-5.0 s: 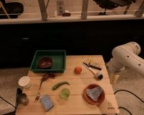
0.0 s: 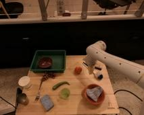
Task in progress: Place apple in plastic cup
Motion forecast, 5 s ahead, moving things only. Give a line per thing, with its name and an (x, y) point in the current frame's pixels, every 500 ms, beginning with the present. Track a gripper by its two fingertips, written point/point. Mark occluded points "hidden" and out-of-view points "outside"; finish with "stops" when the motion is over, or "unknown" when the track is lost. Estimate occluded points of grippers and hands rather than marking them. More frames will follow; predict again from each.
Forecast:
robot's right gripper: (90, 74)/(84, 61) (89, 74)/(82, 62) (88, 74)/(80, 63) (87, 75)/(78, 64) (86, 75)/(77, 65) (85, 75)/(77, 65) (85, 76)/(77, 65) stops

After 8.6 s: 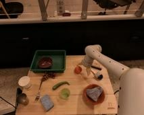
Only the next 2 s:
robot's right gripper: (88, 76)/(78, 67) (88, 76)/(78, 67) (86, 75)/(75, 67) (85, 74)/(74, 65) (83, 73)/(75, 67)

